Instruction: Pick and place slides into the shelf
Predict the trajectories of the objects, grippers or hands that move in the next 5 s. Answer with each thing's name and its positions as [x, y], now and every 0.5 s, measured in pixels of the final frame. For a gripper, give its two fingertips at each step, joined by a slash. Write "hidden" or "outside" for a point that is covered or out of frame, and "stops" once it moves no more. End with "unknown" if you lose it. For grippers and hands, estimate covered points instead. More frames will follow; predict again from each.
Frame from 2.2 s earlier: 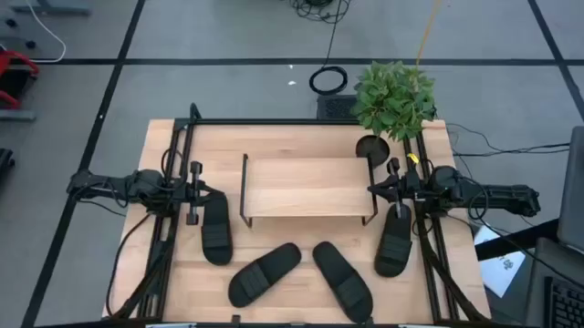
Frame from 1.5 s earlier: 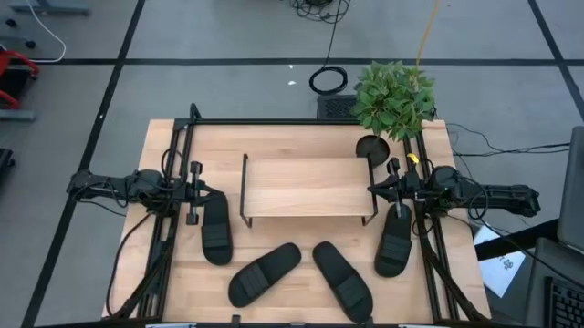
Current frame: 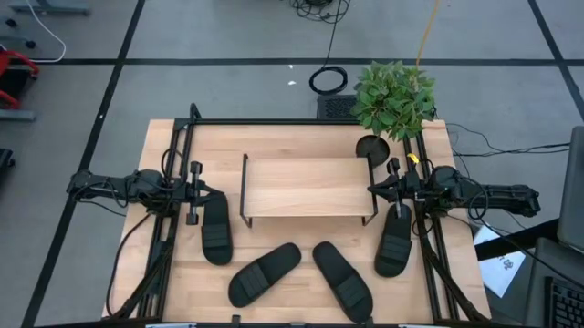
robot's left gripper: [224, 193]/[224, 196] [224, 193]/[224, 196] [224, 193]/[224, 196] [224, 193]/[224, 196] [224, 193]/[224, 196] [224, 193]/[224, 196] [223, 191]/[223, 194] [220, 191]/[219, 193] [225, 201]/[225, 204] [219, 203]/[218, 206] [220, 185]/[221, 188]

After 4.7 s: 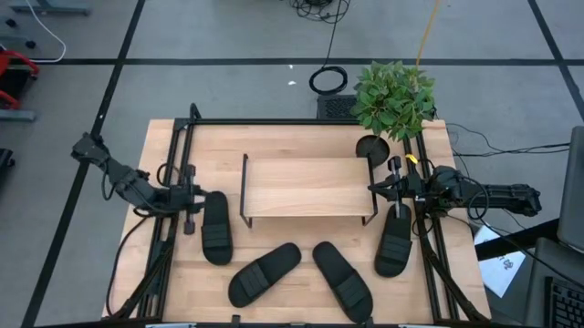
black slide sandal: [216, 228] [216, 228] [216, 228] [216, 228] [217, 228] [218, 229] [216, 231] [212, 219] [216, 194] [235, 186] [255, 177]
robot's left gripper: [224, 197]/[224, 199] [212, 196]/[212, 199] [207, 217]/[207, 219] [212, 222]/[214, 233] [213, 221]/[216, 237] [219, 229]/[220, 245] [220, 240]/[220, 242] [216, 232]/[216, 232] [220, 211]/[219, 211] [243, 188]/[243, 188] [261, 180]/[261, 180]

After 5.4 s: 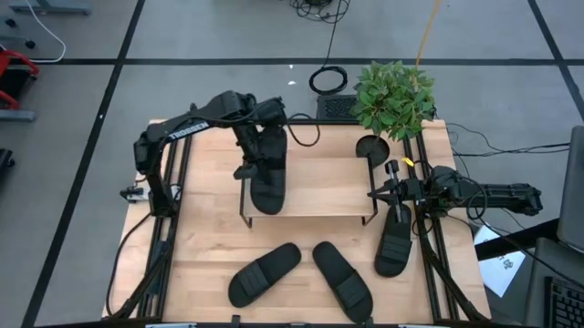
black slide sandal: [270, 170] [273, 179] [274, 184] stops
robot's left gripper: [268, 183]/[268, 183] [271, 191]/[271, 191] [273, 196]/[273, 197] [276, 196]/[275, 197] [278, 189]/[275, 195] [279, 177]/[274, 192] [265, 174]/[256, 191] [250, 203]/[249, 204] [237, 185]/[237, 185] [233, 198]/[233, 198] [235, 203]/[235, 203]

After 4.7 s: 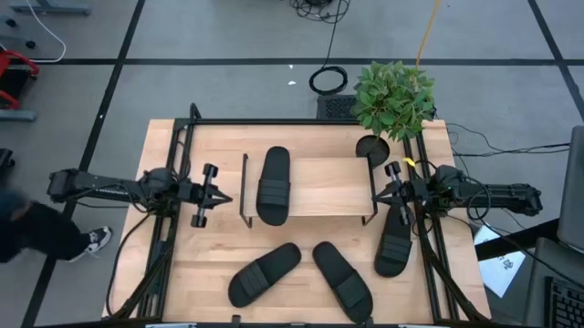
black slide sandal: [394, 241] [394, 241] [394, 241] [394, 241] [394, 241] [394, 241] [394, 241] [394, 241] [396, 242] [389, 239] [366, 222]
robot's right gripper: [374, 198]/[374, 198] [389, 187]/[389, 187] [395, 210]/[394, 205] [395, 226]/[395, 215] [394, 242]/[395, 234] [395, 248]/[394, 240] [393, 251]/[393, 241] [393, 251]/[393, 251] [397, 255]/[397, 255] [399, 255]/[399, 255] [371, 240]/[371, 239]

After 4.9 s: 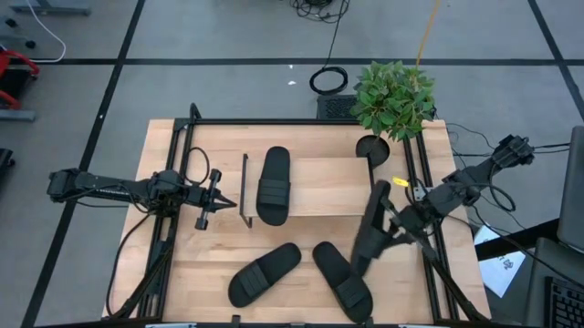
black slide sandal: [370, 229] [350, 196] [346, 180] [339, 177] [331, 176] [329, 174] [328, 176] [325, 178] [324, 178] [326, 182] [327, 183]
robot's right gripper: [380, 248]/[379, 248] [354, 216]/[354, 216] [350, 199]/[349, 199] [343, 200]/[343, 200] [330, 192]/[330, 192] [329, 188]/[329, 188] [327, 188]/[327, 188] [323, 188]/[322, 184] [325, 186]/[322, 175] [328, 187]/[325, 175] [323, 165]/[323, 155]

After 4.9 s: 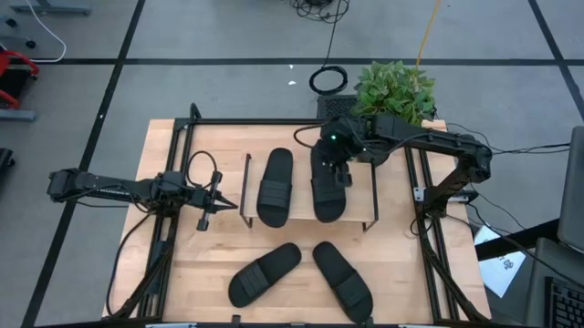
robot's right gripper: [322, 168]/[321, 157] [331, 171]/[330, 165] [333, 180]/[333, 174] [335, 168]/[335, 162] [347, 170]/[347, 169] [366, 210]/[366, 210] [374, 237]/[374, 237] [371, 233]/[371, 233] [372, 222]/[372, 222] [371, 220]/[371, 220] [371, 217]/[371, 217]

